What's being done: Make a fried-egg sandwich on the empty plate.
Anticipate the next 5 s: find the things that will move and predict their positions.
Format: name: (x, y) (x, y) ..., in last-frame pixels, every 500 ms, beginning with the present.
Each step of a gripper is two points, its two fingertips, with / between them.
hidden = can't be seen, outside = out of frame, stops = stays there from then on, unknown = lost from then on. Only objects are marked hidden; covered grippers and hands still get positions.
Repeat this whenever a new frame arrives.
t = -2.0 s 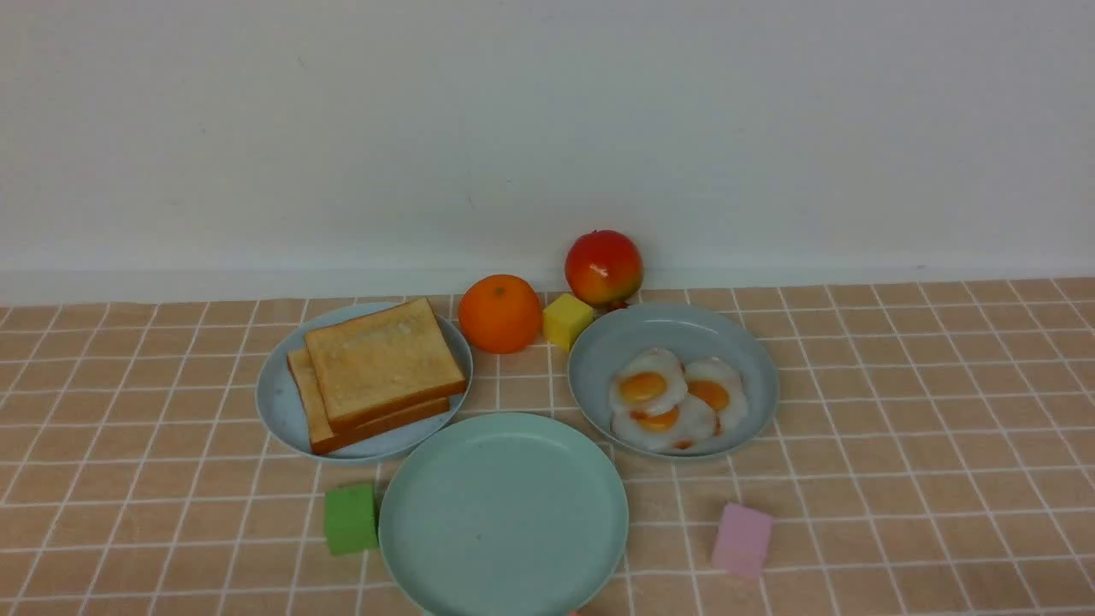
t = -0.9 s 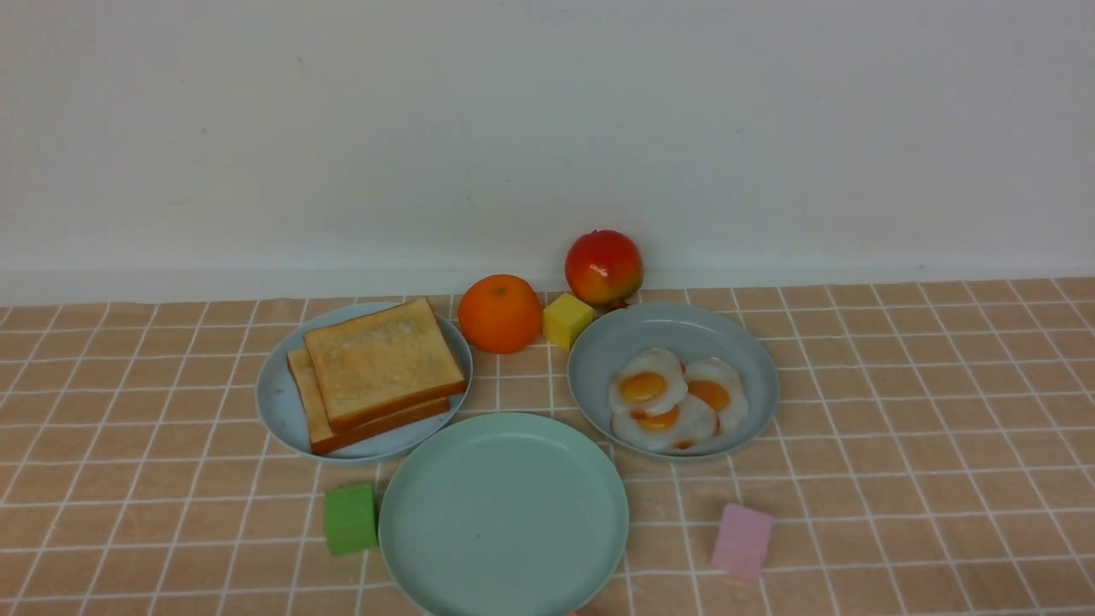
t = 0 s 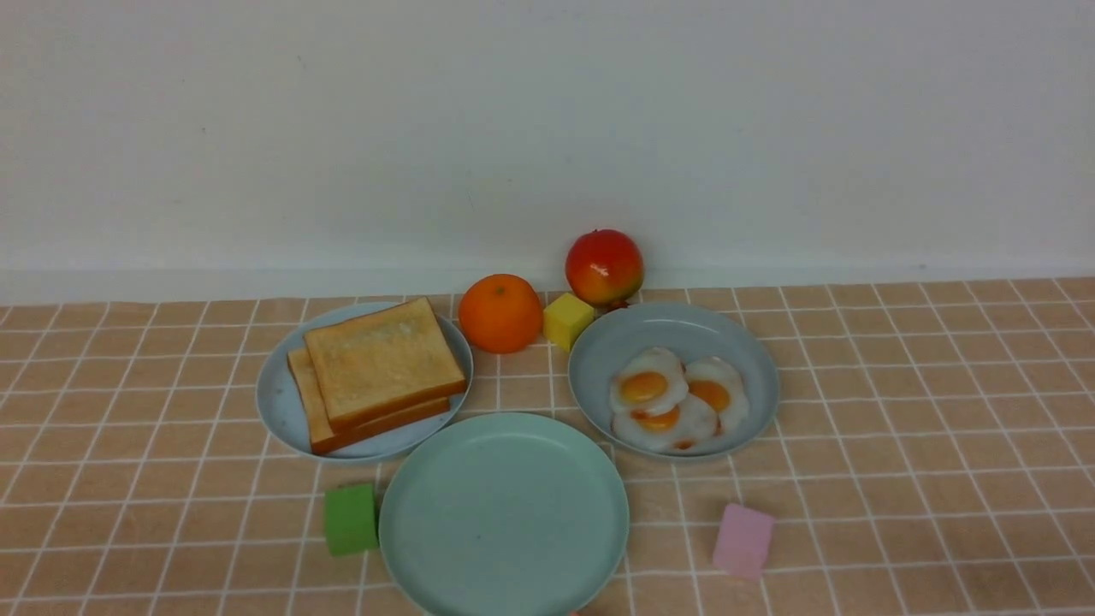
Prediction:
slice of toast: (385, 364) (385, 364) (385, 364) (385, 364) (385, 364) (385, 364) (386, 363) (404, 363) (432, 363) (462, 382) (496, 477)
robot's left gripper: outside outside outside (79, 422)/(116, 394) (283, 350)/(311, 332) (321, 373)/(346, 359) (317, 377)/(343, 364) (322, 399)/(348, 386) (321, 363)/(331, 359) (410, 436)/(420, 434) (431, 506)/(443, 502)
robot's right gripper: outside outside outside (1009, 294)/(1048, 304) (882, 482)/(921, 484) (889, 507)/(929, 508) (889, 507)/(928, 508) (889, 506)/(928, 507) (888, 506)/(927, 507) (887, 503)/(926, 505) (881, 490)/(919, 491)

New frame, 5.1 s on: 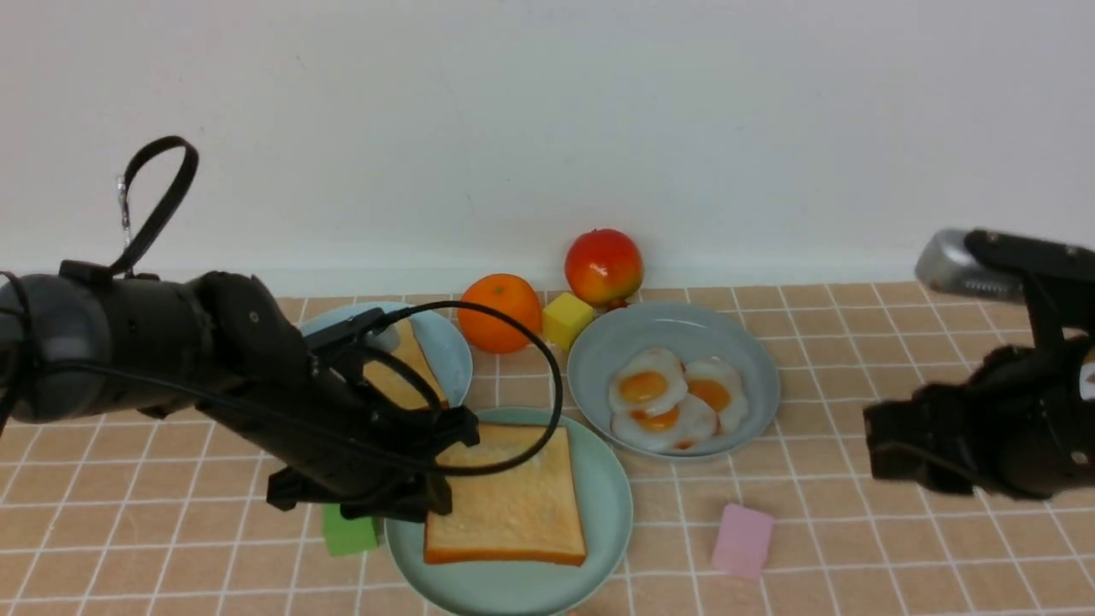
fried egg: (648, 383) (648, 383) (648, 383) (648, 383) (648, 383) (647, 382) (619, 389) (553, 409) (513, 462) (501, 494) (498, 505)
robot's left gripper: (429, 508)/(447, 502) (384, 418)/(445, 413) (380, 434)/(381, 434) (393, 488)/(393, 488) (393, 487)/(393, 487) (393, 487)/(393, 487) (351, 500)/(352, 501) (243, 521)/(246, 522) (239, 521)/(244, 523) (237, 521)/(244, 524) (252, 460)/(262, 463)
robot's right gripper: (870, 460)/(908, 463) (822, 342)/(859, 345) (718, 329)/(752, 347) (663, 344)/(702, 363) (653, 350)/(690, 370) (658, 367)/(676, 378) (666, 339)/(676, 346) (569, 373)/(580, 377) (523, 431)/(535, 435) (498, 466)/(512, 469) (563, 382)/(612, 372)

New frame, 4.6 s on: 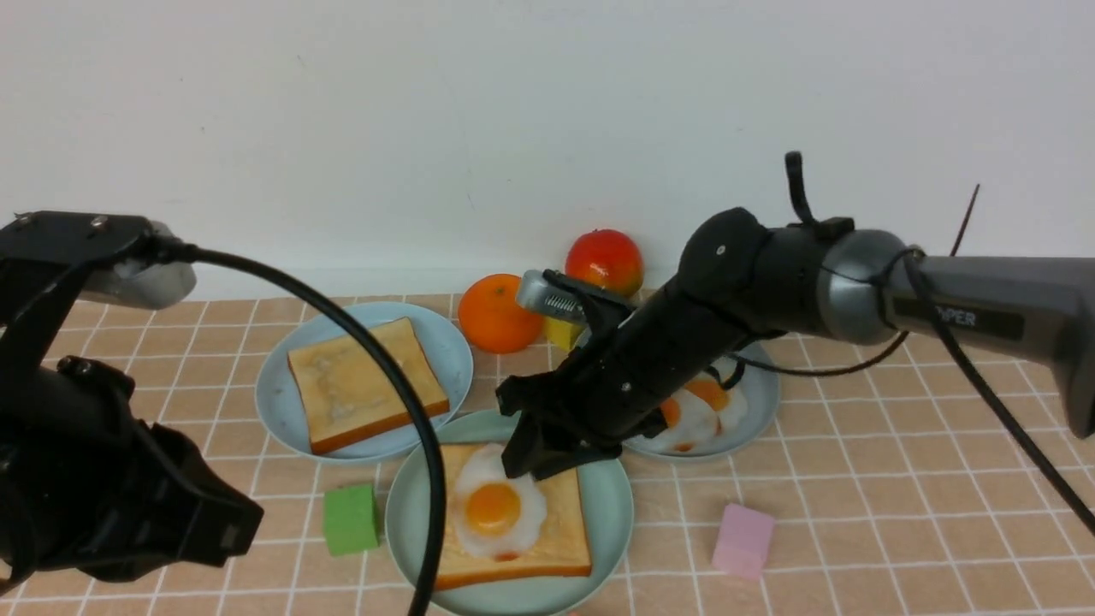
slice of toast: (368, 385) (368, 385) (368, 385) (370, 384) (368, 382) (401, 393) (470, 433) (511, 481) (509, 492) stops
robot's left gripper: (237, 522)/(244, 524) (280, 386)/(291, 388) (295, 377)/(323, 364) (295, 415)/(339, 400) (315, 421)/(335, 415) (304, 346)/(310, 344) (432, 482)/(438, 481) (447, 493)/(454, 492) (406, 498)/(455, 491) (359, 471)/(380, 471) outside
robot's right gripper: (504, 465)/(526, 468) (616, 363)/(661, 347) (663, 403)/(664, 403) (697, 512)/(697, 511) (694, 498)/(695, 497) (693, 499)/(695, 497) (693, 501)/(696, 497) (697, 520)/(703, 514) (703, 534)/(711, 526) (811, 501)/(824, 495) outside

